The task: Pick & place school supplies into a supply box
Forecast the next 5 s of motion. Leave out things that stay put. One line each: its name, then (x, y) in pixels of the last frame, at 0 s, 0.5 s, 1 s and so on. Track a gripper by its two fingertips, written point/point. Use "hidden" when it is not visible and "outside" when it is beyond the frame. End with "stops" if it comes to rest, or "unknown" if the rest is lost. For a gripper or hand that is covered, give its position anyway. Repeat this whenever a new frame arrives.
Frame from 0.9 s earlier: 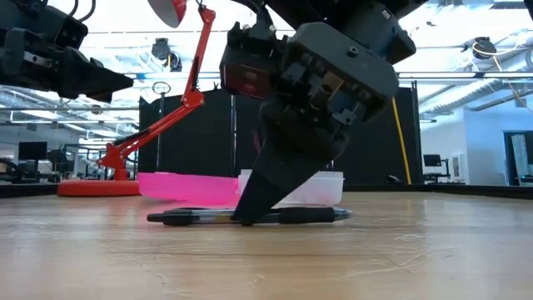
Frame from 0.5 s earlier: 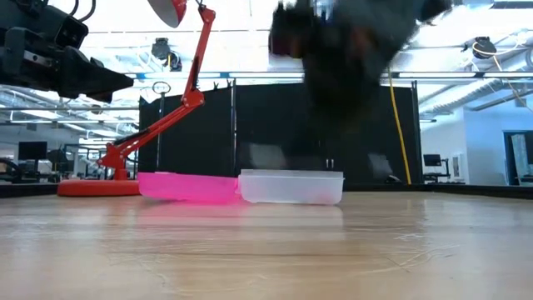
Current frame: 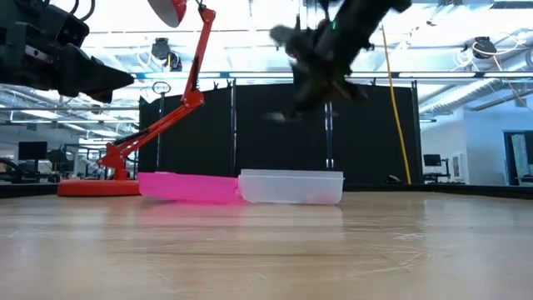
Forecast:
black pen: (295, 117) (288, 173) hidden hidden hidden hidden hidden hidden hidden hidden hidden
robot's left gripper: (132, 78)/(129, 77) (132, 75)/(129, 73) (132, 74)/(129, 72) (132, 73)/(129, 71) (131, 28)/(128, 26) (131, 31)/(130, 31) (141, 59)/(141, 59) (124, 52)/(124, 52) (122, 56)/(121, 55) stops
robot's right gripper: (281, 106)/(283, 107) (283, 160)/(285, 161) (281, 175)/(291, 179) (266, 115)/(272, 119) (311, 14)/(311, 14) (377, 34)/(377, 34) (398, 53)/(398, 53) (419, 67)/(419, 67) (427, 63)/(427, 63) stops

